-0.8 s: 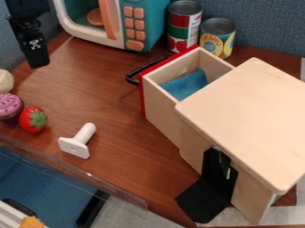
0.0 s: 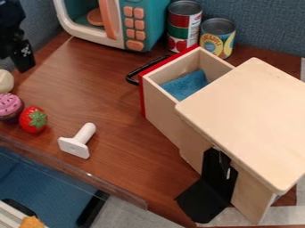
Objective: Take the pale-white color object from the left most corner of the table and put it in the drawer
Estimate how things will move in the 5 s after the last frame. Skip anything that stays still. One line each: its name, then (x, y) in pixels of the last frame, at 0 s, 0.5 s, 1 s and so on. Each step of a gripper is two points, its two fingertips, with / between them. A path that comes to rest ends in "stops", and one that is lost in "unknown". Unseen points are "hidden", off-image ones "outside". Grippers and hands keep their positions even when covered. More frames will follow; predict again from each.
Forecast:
pale white toy potato: (1, 81) (1, 81) (1, 81) (1, 81) (1, 81) (3, 68) (6, 46) (53, 18) (130, 20) (169, 42) (176, 56)
black robot gripper: (27, 69)/(4, 56) (21, 74)/(1, 64) (15, 77)/(0, 70) (9, 82)/(0, 75) (8, 89)/(0, 79) (9, 79)/(0, 67) (10, 59)/(0, 46) (58, 30)/(45, 19) (134, 34)/(120, 23) (172, 57)/(158, 46) (179, 70)/(162, 60)

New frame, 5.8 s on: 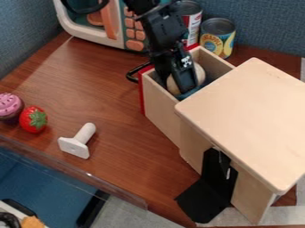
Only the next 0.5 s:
pale white toy potato: (186, 79) (189, 94)
black robot gripper: (189, 90)/(169, 83) (185, 89)/(170, 76)

